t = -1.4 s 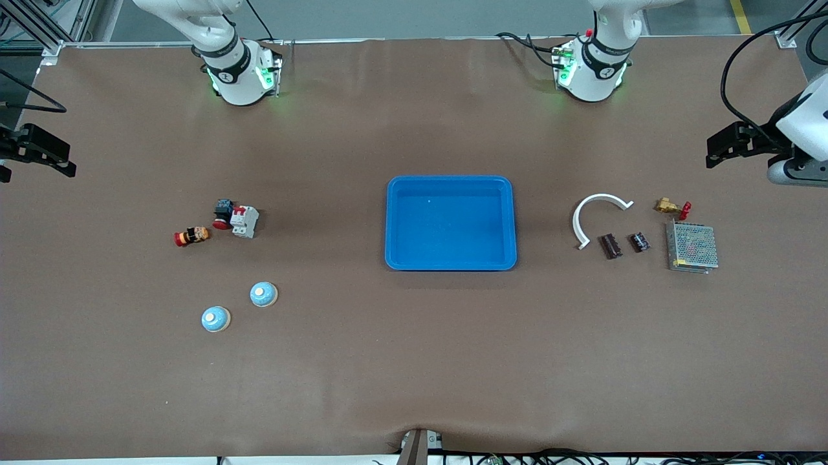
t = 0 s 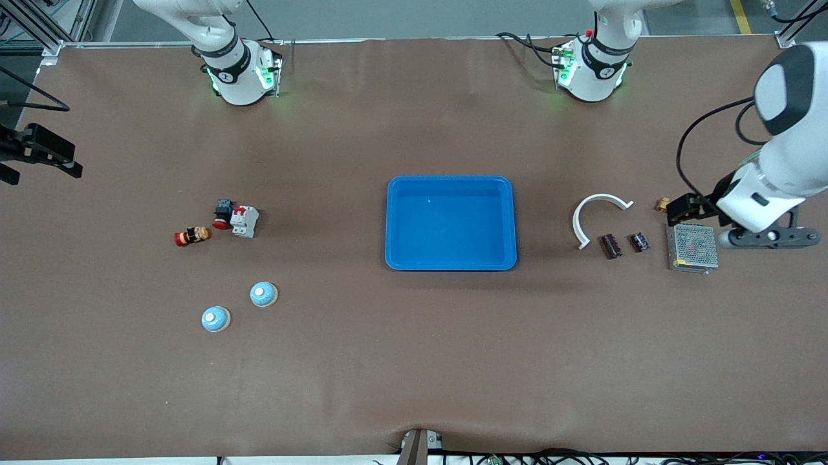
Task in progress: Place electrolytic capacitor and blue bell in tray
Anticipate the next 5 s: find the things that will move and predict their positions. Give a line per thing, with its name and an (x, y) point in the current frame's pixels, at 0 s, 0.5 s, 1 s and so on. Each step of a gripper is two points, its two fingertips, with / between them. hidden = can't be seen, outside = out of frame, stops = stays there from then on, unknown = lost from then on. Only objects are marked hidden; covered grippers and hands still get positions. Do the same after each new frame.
long dark brown capacitor: (611, 245) (611, 245) (611, 245) (611, 245) (611, 245) (610, 246) (610, 247) (595, 247) (549, 233) (506, 216) (488, 212)
robot's left gripper: (672, 222)/(719, 222) (645, 236)/(687, 235) (629, 240)/(662, 235) (615, 245)/(641, 238) (606, 248)/(629, 242) (600, 247)/(619, 242) (602, 246)/(613, 243) (601, 251)/(612, 248) (539, 236)/(551, 234) (497, 215)/(510, 213) (488, 212)/(500, 210)
robot's right gripper: (23, 181)/(80, 174) (95, 237)/(145, 225) (172, 289)/(215, 276) (207, 307)/(246, 294) (225, 318)/(260, 298) (232, 312)/(265, 293) (232, 306)/(264, 287) (237, 307)/(268, 288) (240, 305)/(271, 286) (244, 303)/(274, 284) (247, 304)/(276, 285)

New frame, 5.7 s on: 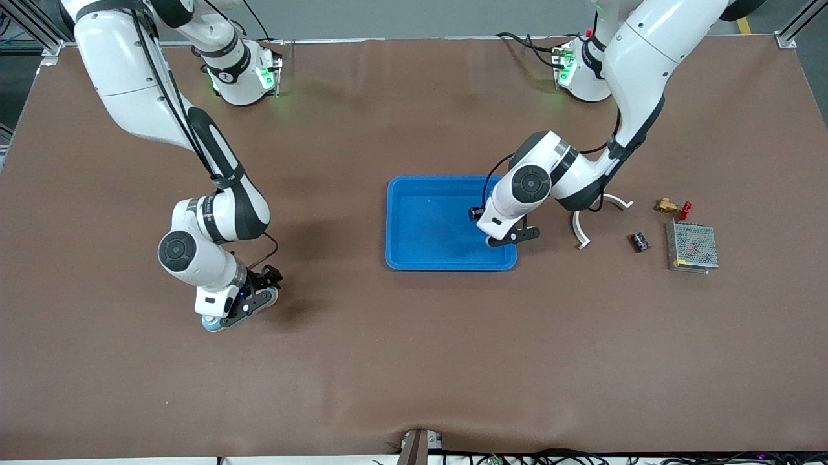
light blue bell: (263, 294) (263, 294) (263, 295) (271, 298) (308, 288) (365, 257) (392, 241) (411, 230) stops
long dark brown capacitor: (477, 214) hidden (495, 214) stops
short black capacitor: (639, 242) (639, 242) (639, 242) hidden (639, 242) (639, 242) (639, 242) (638, 242) (634, 245) (630, 249) (609, 250)
robot's left gripper: (477, 216)/(502, 211) (474, 220)/(505, 213) (498, 227)/(532, 217) (581, 247)/(618, 238) (622, 247)/(651, 238) (631, 249)/(654, 240) (635, 246)/(655, 236) (633, 244)/(649, 237) (639, 243)/(650, 238) (639, 254)/(650, 249) (613, 253)/(626, 250)
robot's right gripper: (249, 305)/(276, 287) (247, 305)/(275, 287) (252, 304)/(273, 291) (260, 306)/(281, 292) (298, 292)/(322, 283) (359, 253)/(384, 250) (394, 233)/(419, 231) (400, 227)/(424, 224) (405, 226)/(428, 223) stops

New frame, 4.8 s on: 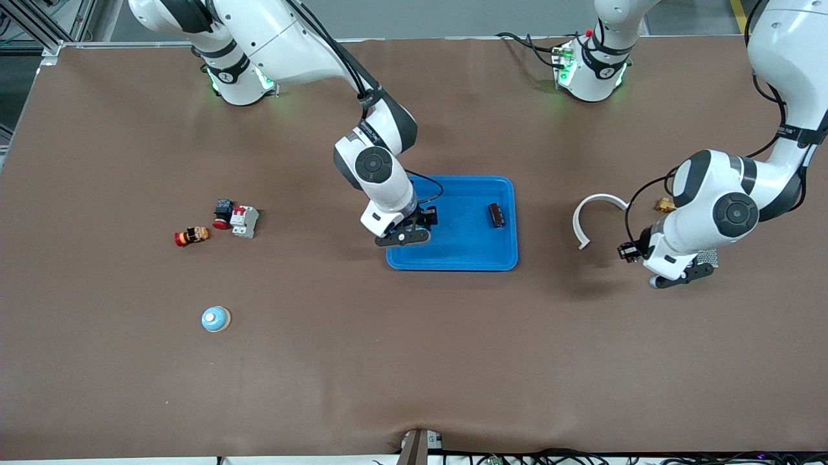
short black capacitor: (627, 251) (567, 248) (506, 246) (485, 245) (481, 248) (485, 246) (490, 244) stops
robot's left gripper: (623, 254)/(635, 251) (571, 247)/(584, 244) (510, 245)/(522, 239) (493, 241)/(504, 235) (490, 241)/(501, 235) (489, 243)/(501, 237) (481, 251)/(509, 234) (483, 263)/(512, 245) (504, 271)/(537, 253) (567, 282)/(605, 264) (622, 272)/(664, 253)
robot's right gripper: (405, 230)/(428, 227) (401, 232)/(433, 227) (373, 218)/(409, 211) (282, 261)/(319, 248) (222, 291)/(255, 271) (217, 313)/(247, 290) (209, 322)/(238, 297) (178, 342)/(209, 314) (188, 353)/(217, 325) stops

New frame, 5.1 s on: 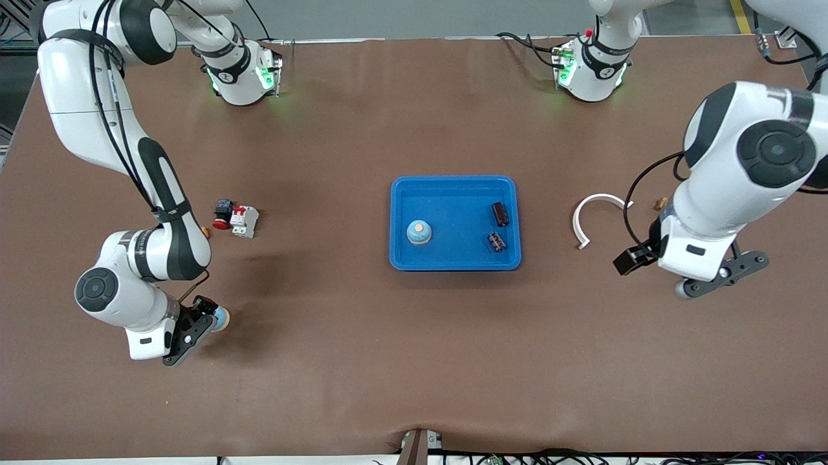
light blue bell: (215, 319) (215, 319) (215, 319) (215, 319) (215, 319) (215, 319) (216, 319) (227, 316) (272, 306) (340, 280) (408, 254)
robot's left gripper: (626, 269)/(668, 250) (640, 244)/(685, 225) (661, 219)/(709, 204) (675, 192)/(727, 182) (688, 163)/(739, 157) (683, 144)/(736, 140) stops
robot's right gripper: (187, 348)/(213, 319) (197, 341)/(222, 312) (195, 339)/(219, 310) (197, 337)/(221, 308) (198, 336)/(222, 307) (201, 335)/(224, 307) (207, 331)/(223, 312) (218, 325)/(235, 308) (268, 311)/(288, 298) (345, 276)/(369, 271) (402, 249)/(427, 247)

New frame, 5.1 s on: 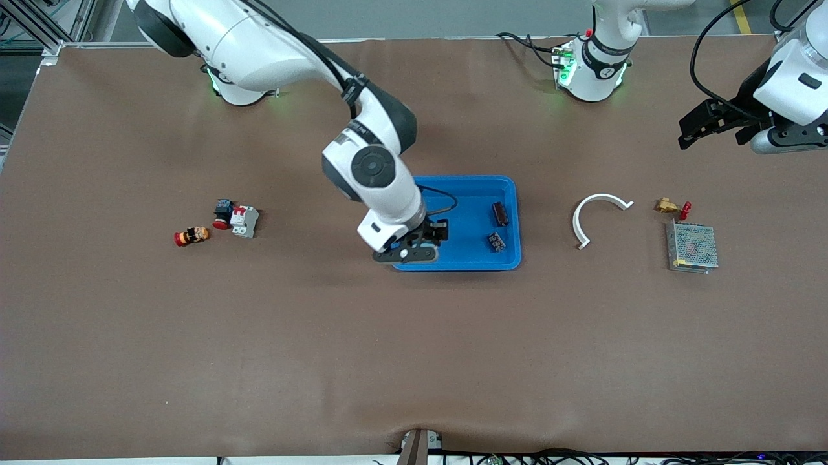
light blue bell: (426, 247) (433, 238) (440, 229) (448, 221) stops
robot's right gripper: (412, 243)/(437, 242) (430, 229)/(454, 228) (433, 225)/(456, 224) (437, 221)/(460, 219) (436, 223)/(459, 221) (431, 223)/(464, 220) (427, 217)/(462, 215) (354, 188)/(398, 184) (225, 168)/(278, 163) (121, 174)/(177, 167) (54, 180)/(111, 173)

